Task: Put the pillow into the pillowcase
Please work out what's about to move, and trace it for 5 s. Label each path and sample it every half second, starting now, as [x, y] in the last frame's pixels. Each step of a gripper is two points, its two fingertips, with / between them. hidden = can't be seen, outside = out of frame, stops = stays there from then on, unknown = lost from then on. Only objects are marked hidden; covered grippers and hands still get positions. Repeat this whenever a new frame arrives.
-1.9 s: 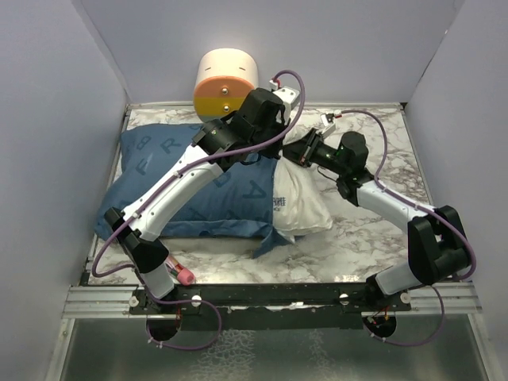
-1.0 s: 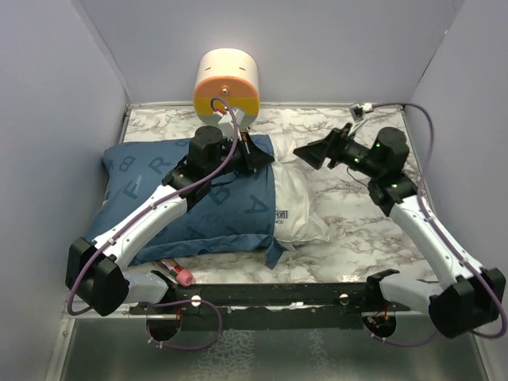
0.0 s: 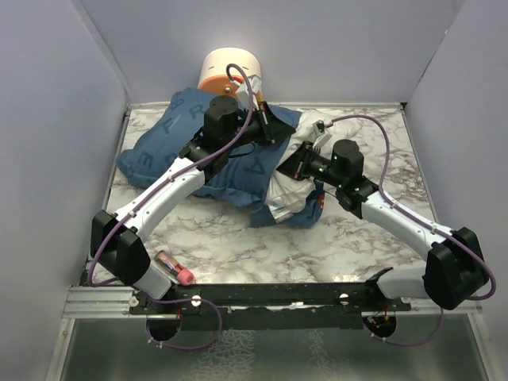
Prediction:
white pillow: [232, 159] [230, 171] [229, 178] [229, 179] [220, 193] [214, 212] [214, 217] [213, 210] [224, 174] [225, 169] [227, 172]
blue lettered pillowcase: [218, 157] [213, 164] [210, 167] [210, 167] [203, 183] [193, 210] [189, 218] [187, 212] [212, 172] [210, 161] [208, 161]
pink-capped tube: [175, 268] [175, 268] [175, 268] [175, 268] [175, 268] [177, 276] stops
robot's left gripper: [297, 130]/[297, 130] [302, 178]/[302, 178] [289, 196]/[289, 196] [285, 201]/[285, 201] [291, 194]/[291, 194] [291, 203]/[291, 203] [277, 199]/[277, 199] [284, 179]/[284, 179] [303, 146]/[303, 146] [301, 165]/[308, 165] [233, 171]/[252, 169]
robot's right gripper: [271, 164]/[272, 164] [271, 207]/[279, 206] [320, 181]/[340, 176] [333, 165]/[350, 177] [292, 186]/[293, 188] [268, 180]/[268, 181] [306, 149]/[319, 149] [303, 210]/[314, 204] [267, 190]/[268, 190] [265, 196]/[276, 196] [300, 169]/[322, 147]

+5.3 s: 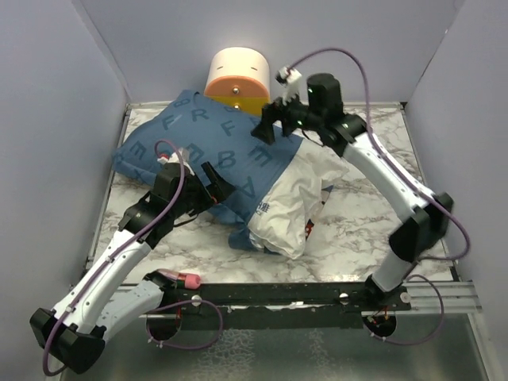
white pillow: [230, 173] [232, 176] [236, 170] [244, 140] [273, 163] [312, 216] [314, 223] [312, 220] [325, 194] stops
blue lettered pillowcase: [209, 161] [208, 160] [198, 146] [223, 89] [276, 120] [333, 206] [343, 218] [346, 217] [349, 200] stops
robot's left gripper: [212, 200]/[234, 188] [210, 195]/[220, 182] [204, 172]/[204, 172] [198, 78]/[199, 79] [304, 88]/[304, 88] [271, 120]/[285, 119] [220, 144]/[235, 143] [214, 169]/[231, 165] [216, 174]/[234, 169] [227, 162]/[246, 157] [252, 170]/[259, 169]
robot's right gripper: [251, 133]/[271, 118] [249, 149]/[251, 148] [240, 136]/[240, 135] [260, 82]/[260, 81] [343, 118]/[344, 117] [330, 169]/[359, 168] [266, 183]/[283, 164] [294, 163]/[295, 163] [275, 151]/[287, 141] [276, 136]/[293, 131] [282, 148]/[283, 147]

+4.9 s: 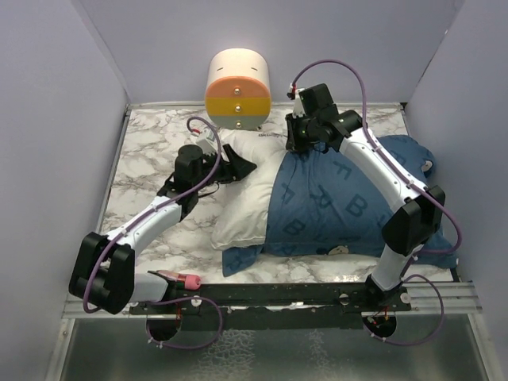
white pillow: [325, 194] [335, 195] [344, 196] [348, 197] [348, 197] [349, 196] [348, 196] [340, 198] [333, 199] [327, 196] [327, 175]
blue lettered pillowcase: [349, 201] [357, 200] [364, 199] [368, 198] [369, 198] [369, 198] [367, 198] [357, 201] [346, 204] [337, 201] [335, 173]
robot's left gripper: [245, 167]/[256, 165] [262, 168]/[265, 168] [281, 163]/[284, 164] [232, 174]/[247, 173] [264, 206]/[276, 204] [277, 197]/[281, 196] [277, 196]/[282, 195] [277, 194]/[281, 194] [282, 186]/[284, 186] [263, 177]/[264, 177] [279, 172]/[281, 173]
robot's right gripper: [286, 148]/[289, 147] [251, 142]/[252, 142] [234, 137]/[235, 137] [271, 149]/[284, 143] [286, 184]/[301, 179] [301, 177]/[304, 176] [297, 186]/[311, 181] [281, 180]/[282, 179] [262, 175]/[263, 174] [239, 143]/[239, 143] [247, 155]/[248, 155]

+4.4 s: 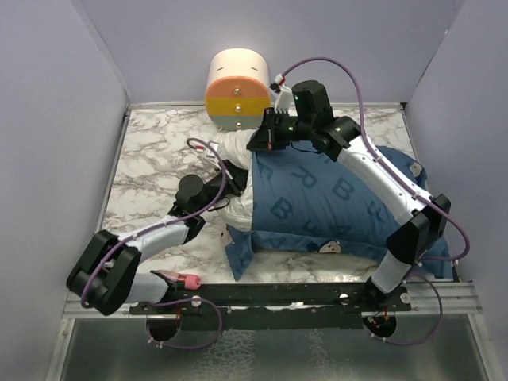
white pillow: [327, 200] [327, 179] [327, 157] [325, 161] [324, 167] [324, 167] [325, 169] [327, 169] [330, 167] stops
blue lettered pillowcase: [337, 206] [335, 179] [333, 151] [336, 152] [337, 155] [338, 155] [340, 157] [340, 157] [342, 156] stops
robot's left gripper: [266, 173]/[267, 173] [271, 175]/[273, 175] [286, 179]/[292, 181] [257, 198]/[267, 200] [262, 201]/[272, 197] [243, 194]/[253, 183] [246, 192]/[256, 178] [264, 178]/[266, 176] [271, 178]/[271, 178] stops
robot's right gripper: [246, 147]/[247, 147] [236, 150]/[237, 150] [275, 173]/[282, 169] [301, 170]/[320, 163] [302, 182]/[319, 174] [255, 146]/[272, 135] [271, 162]/[278, 157] [267, 157]/[268, 157] [278, 160]/[288, 153] [290, 151]/[297, 146] [282, 159]/[292, 152]

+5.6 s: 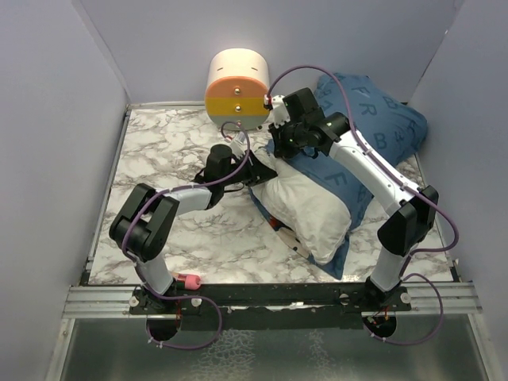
white pillow: [333, 164] [335, 163] [333, 163] [329, 163] [329, 163] [330, 161] [332, 156] [333, 149] [334, 148] [348, 156] [359, 165]
blue lettered pillowcase: [344, 155] [342, 157] [340, 157] [342, 155] [342, 155] [342, 154] [344, 152] [347, 148] [349, 147] [361, 158] [371, 169]
robot's left gripper: [277, 174]/[278, 173] [282, 157]/[282, 157] [276, 162]/[280, 161] [235, 176]/[250, 172] [250, 200]/[261, 199] [286, 216]/[303, 215] [300, 201]/[318, 198] [297, 189]/[304, 187] [297, 185]/[302, 184] [304, 162]/[307, 162] [302, 182]/[310, 184]
robot's right gripper: [273, 156]/[274, 155] [262, 145]/[263, 145] [264, 165]/[271, 162] [287, 166]/[303, 155] [323, 196]/[343, 193] [329, 196]/[342, 195] [330, 188]/[346, 186] [332, 183]/[350, 182] [329, 181]/[331, 180] [304, 172]/[305, 172] [299, 196]/[304, 195]

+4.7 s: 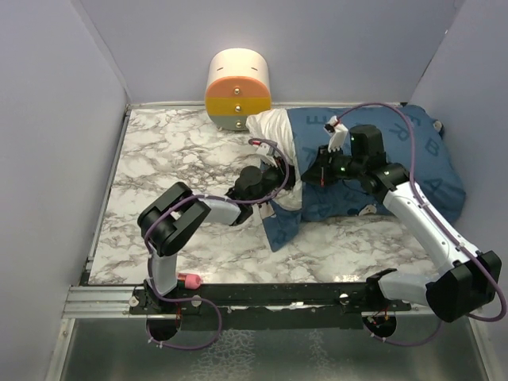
robot's left gripper: [305, 168]/[307, 169] [290, 180]/[301, 181] [236, 190]/[254, 189] [232, 208]/[247, 202] [248, 202]/[257, 197] [271, 190]/[281, 183] [270, 204]/[280, 197] [285, 204]/[286, 203] [262, 207]/[262, 207] [244, 215]/[244, 215] [249, 213]/[252, 212]
robot's right gripper: [300, 177]/[301, 177] [298, 183]/[309, 174] [263, 201]/[266, 169] [278, 230]/[276, 206] [286, 189]/[287, 188] [294, 192]/[295, 190] [297, 192]/[298, 190] [300, 193]/[301, 192] [303, 191]/[304, 190] [295, 203]/[297, 201] [297, 208]/[299, 207]

